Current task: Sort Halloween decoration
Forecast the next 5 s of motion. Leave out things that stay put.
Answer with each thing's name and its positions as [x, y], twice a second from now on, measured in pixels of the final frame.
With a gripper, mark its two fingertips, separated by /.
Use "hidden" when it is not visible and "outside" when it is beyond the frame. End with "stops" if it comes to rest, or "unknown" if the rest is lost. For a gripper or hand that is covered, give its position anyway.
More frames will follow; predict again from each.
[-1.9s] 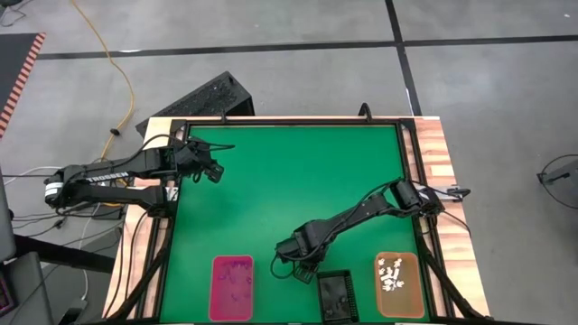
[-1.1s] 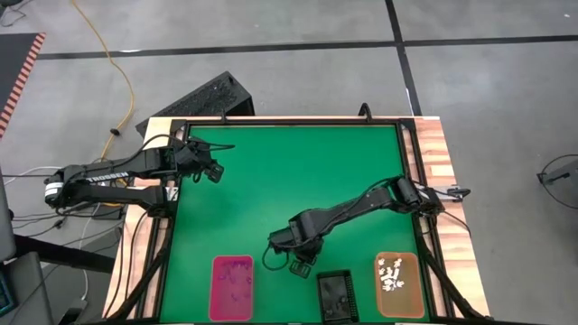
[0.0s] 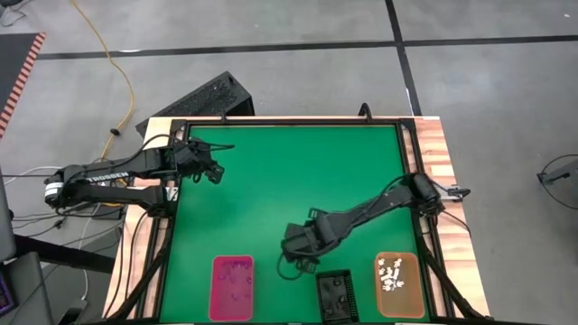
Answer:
small purple decoration: hidden [300, 237] [300, 237] [300, 237] [300, 237] hidden hidden [238, 267] stops
robot's right gripper: [304, 245]/[308, 233] [316, 243]/[320, 232] [317, 247]/[319, 235] [319, 248]/[320, 241] [317, 246]/[317, 246] [291, 254]/[291, 254] [258, 262]/[258, 262] [246, 274]/[246, 271] [275, 255]/[274, 245] [284, 249]/[284, 239] [288, 246]/[288, 237]

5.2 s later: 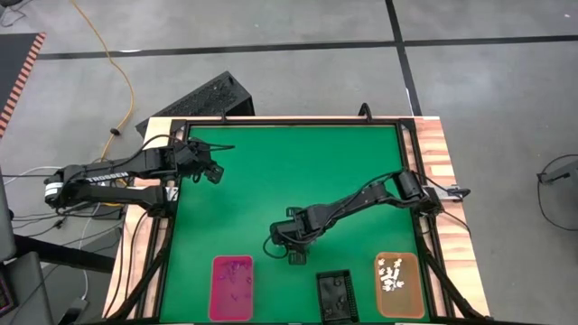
robot's right gripper: [289, 245]/[288, 239] [287, 243]/[287, 242] [298, 252]/[296, 240] [290, 247]/[288, 235] [290, 250]/[288, 238] [290, 245]/[289, 239] [296, 244]/[295, 237] [328, 284]/[327, 277] [333, 295]/[332, 282] [312, 255]/[313, 241] [299, 212]/[303, 201]

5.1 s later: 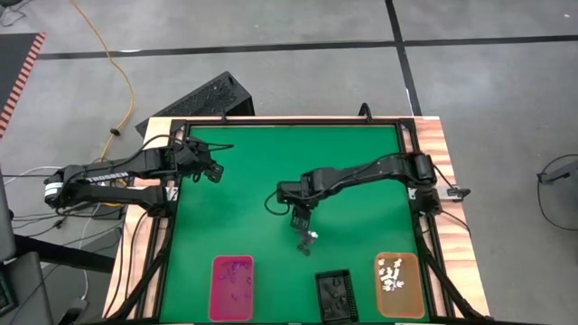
small black decoration: hidden hidden hidden [339, 249] [356, 267] hidden hidden hidden hidden hidden hidden
robot's right gripper: [299, 214]/[302, 203] [303, 221]/[306, 211] [303, 219]/[305, 215] [304, 218]/[305, 216] [348, 245]/[351, 241] [360, 277]/[359, 264] [357, 276]/[355, 265] [357, 276]/[356, 265] [357, 273]/[356, 267] [356, 271]/[356, 264] [345, 267]/[345, 260]

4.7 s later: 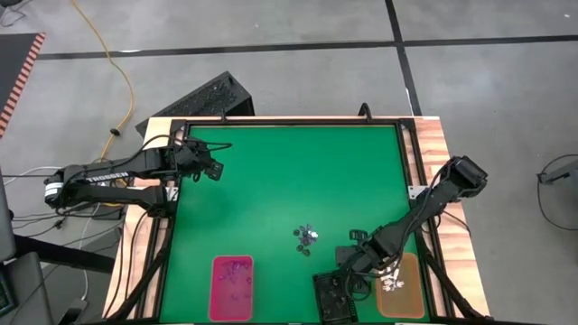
robot's right gripper: [351, 273]/[351, 266] [342, 274]/[341, 267] [335, 290]/[333, 278] [304, 244]/[305, 233] [292, 242]/[291, 232] [298, 236]/[297, 226] [301, 231]/[300, 221] [307, 233]/[306, 223] [303, 232]/[303, 222] stops

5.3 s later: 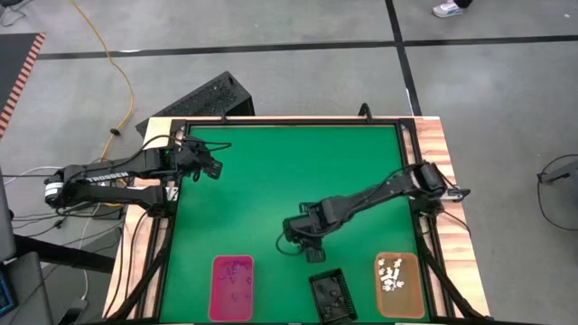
small black decoration: hidden hidden [306, 253] hidden hidden hidden hidden hidden hidden [326, 302] [326, 302]
robot's right gripper: [305, 242]/[305, 236] [325, 288]/[324, 281] [321, 286]/[319, 271] [298, 248]/[296, 237] [298, 256]/[296, 245] [302, 255]/[300, 248] [300, 255]/[299, 250] [317, 271]/[316, 265] [334, 299]/[331, 288] [309, 261]/[314, 250] [305, 256]/[313, 247]

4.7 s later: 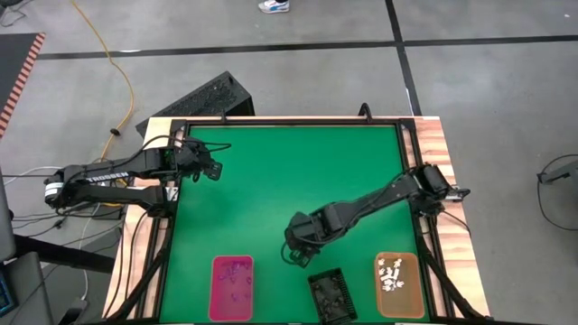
robot's right gripper: [303, 251]/[310, 242] [306, 253]/[314, 244] [305, 253]/[313, 245] [304, 257]/[312, 248] [306, 252]/[310, 248] [320, 277]/[324, 272] [326, 294]/[330, 282] [309, 255]/[308, 242] [302, 246]/[301, 234] [306, 249]/[306, 238] [308, 247]/[308, 241]

